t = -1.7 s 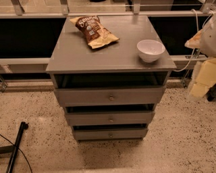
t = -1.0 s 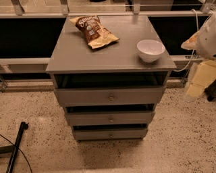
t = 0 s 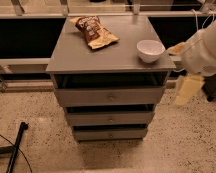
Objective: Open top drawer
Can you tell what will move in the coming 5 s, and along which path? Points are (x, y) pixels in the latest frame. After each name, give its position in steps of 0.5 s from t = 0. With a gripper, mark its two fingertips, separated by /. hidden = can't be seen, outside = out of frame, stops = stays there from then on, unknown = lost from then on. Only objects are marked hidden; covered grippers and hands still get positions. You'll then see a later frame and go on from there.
robot gripper: (168, 51)/(175, 106) (157, 61)/(165, 111) (146, 71)/(155, 115) (139, 80)/(148, 120) (138, 86)/(146, 125) (137, 85)/(141, 122) (136, 83)/(139, 120) (134, 83)/(138, 119) (130, 81)/(136, 116) (127, 80)/(135, 113) (127, 81)/(133, 112)

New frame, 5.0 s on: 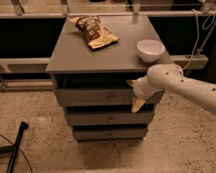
robot gripper: (127, 81)/(133, 112) (127, 83)/(131, 110) (127, 84)/(130, 109) (127, 85)/(131, 111) (129, 89)/(135, 117) (130, 91)/(139, 125) (130, 89)/(140, 126) (129, 86)/(140, 123) (129, 83)/(139, 118) (130, 81)/(138, 113) (130, 86)/(134, 107)

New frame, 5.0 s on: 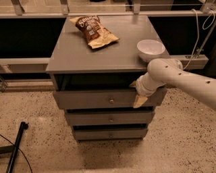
grey wooden drawer: (110, 92) (111, 95) (111, 96) (111, 96) (111, 96) (111, 96) (111, 97) (111, 100) (112, 104) stops
robot gripper: (130, 86)/(134, 107) (129, 90)/(132, 104) (129, 93)/(131, 103) (128, 94)/(131, 104) (128, 89)/(135, 112) (127, 85)/(139, 119) (127, 91)/(136, 117) (128, 101)/(133, 117) (124, 105)/(130, 118) (118, 101)/(127, 116) (116, 95)/(127, 114)

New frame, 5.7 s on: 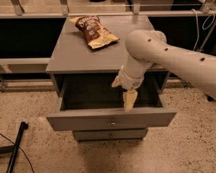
grey wooden drawer: (112, 104) (112, 104) (112, 104) (112, 106) (112, 107) (112, 109) (112, 112) stops
robot gripper: (112, 86)/(127, 111) (121, 98)/(124, 106) (128, 103)/(129, 105) (128, 107)/(130, 109) (129, 110)/(131, 112) (129, 114)/(131, 115) (129, 118)/(131, 120) (129, 116)/(131, 118) (129, 108)/(131, 111) (127, 107)/(132, 113) (126, 106)/(134, 116)

